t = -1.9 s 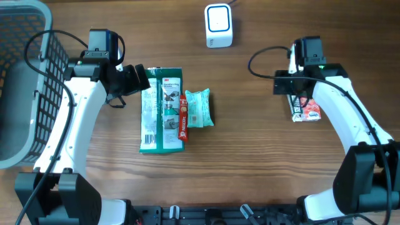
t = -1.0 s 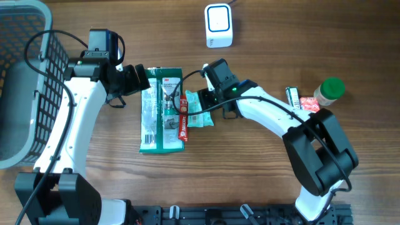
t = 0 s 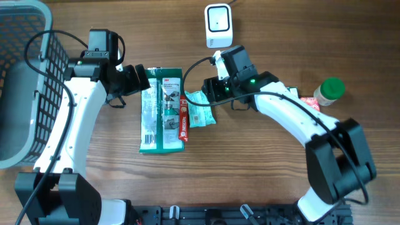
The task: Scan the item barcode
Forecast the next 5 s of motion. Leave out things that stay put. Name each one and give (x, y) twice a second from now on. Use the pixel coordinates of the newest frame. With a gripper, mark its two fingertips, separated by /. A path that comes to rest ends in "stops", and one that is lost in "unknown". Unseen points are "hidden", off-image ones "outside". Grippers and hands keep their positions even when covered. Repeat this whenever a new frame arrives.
robot's right gripper: (203, 89)/(219, 84) (191, 90)/(195, 88) (204, 97)/(206, 96) (212, 89)/(228, 84) (211, 108)/(223, 103) (210, 111)/(223, 106) (207, 109)/(222, 103) (208, 113)/(219, 108) (213, 102)/(214, 101) (221, 98)/(222, 98) (221, 98)/(222, 98)

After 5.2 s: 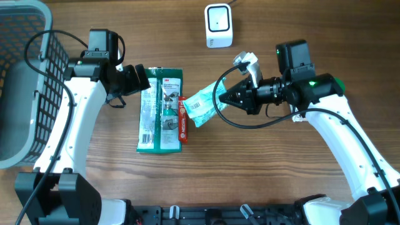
light teal wipes packet: (206, 103) (212, 67) (229, 13) (221, 2) (223, 8) hidden hidden (273, 111) (273, 109) (278, 119) (283, 128)
robot's right gripper: (221, 98)/(222, 97) (231, 58)/(232, 57) (253, 5)/(253, 5) outside (228, 15)/(228, 14) (234, 10)/(234, 9) (260, 69)/(260, 68) (274, 94)/(289, 87) (249, 82)/(257, 82) (254, 117)/(264, 118) (222, 102)/(233, 103)

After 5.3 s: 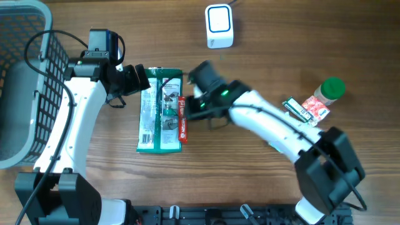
robot's right gripper: (185, 112)/(197, 110) (176, 126)/(187, 125) (175, 127)/(185, 126) (176, 128)/(183, 128) (177, 123)/(179, 123) (180, 114)/(181, 114) (179, 116)/(179, 116) (185, 126)/(188, 127) (187, 124)/(194, 125) (174, 139)/(186, 137) (180, 136)/(187, 135)

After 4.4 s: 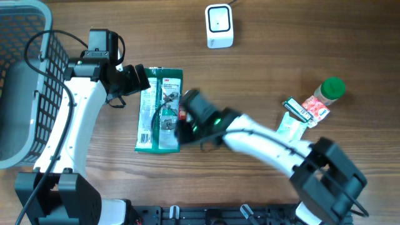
red Nescafe stick sachet: (183, 121) (182, 121) (185, 101) (180, 99) (168, 117) (160, 128) stops
robot's left gripper: (116, 93)/(146, 82) (116, 93)/(146, 82) (116, 93)/(146, 82) (116, 93)/(146, 82) (116, 93)/(146, 82) (116, 93)/(146, 82) (116, 93)/(146, 82) (116, 93)/(146, 82) (116, 93)/(146, 82) (116, 91)/(146, 80) (100, 91)/(127, 74)
robot's right gripper: (175, 135)/(187, 133) (178, 135)/(188, 134) (190, 121)/(190, 121) (170, 124)/(170, 124) (170, 136)/(173, 136) (172, 130)/(178, 131) (178, 117)/(186, 116) (188, 120)/(197, 117) (168, 135)/(177, 124) (164, 136)/(170, 128) (161, 145)/(168, 135)

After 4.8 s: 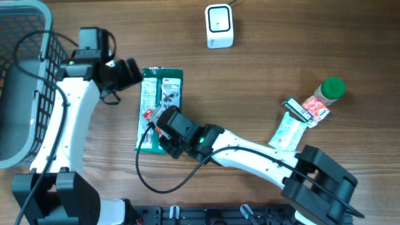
red Nescafe stick sachet: (159, 128) (157, 130) (156, 123) (159, 92) (165, 96) (161, 96) (161, 95) (157, 101) (146, 124) stops
robot's left gripper: (109, 89)/(137, 75) (99, 89)/(126, 73) (99, 89)/(126, 72) (123, 92)/(144, 76) (137, 80)/(158, 67) (153, 85)/(170, 76) (165, 82)/(165, 81) (156, 87)/(156, 87) (137, 111)/(137, 111) (138, 116)/(138, 116) (140, 117)/(140, 117)
robot's right gripper: (162, 141)/(169, 132) (164, 148)/(172, 136) (167, 141)/(168, 141) (172, 109)/(172, 108) (168, 114)/(169, 113) (165, 110)/(165, 110) (165, 110)/(165, 110) (159, 113)/(174, 101) (160, 126)/(173, 113) (151, 141)/(163, 123) (148, 144)/(159, 128)

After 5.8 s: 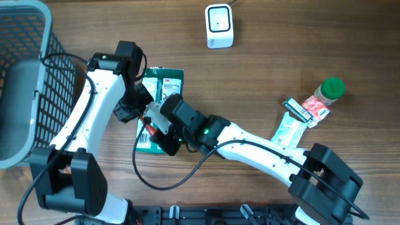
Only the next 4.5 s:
red Nescafe stick sachet: (148, 126) (162, 120) (175, 113) (195, 79) (216, 46) (220, 31) (220, 21) (219, 13) hidden (294, 104)
robot's left gripper: (141, 116)/(141, 116) (129, 115)/(155, 98) (110, 93)/(131, 72) stops
robot's right gripper: (152, 138)/(153, 137) (159, 131)/(160, 131) (183, 132)/(183, 132) (193, 127)/(193, 127) (220, 64)/(220, 64) (227, 32)/(227, 31) (243, 30)/(243, 29) (241, 34)/(241, 34) (250, 34)/(251, 33) (294, 90)/(301, 88)

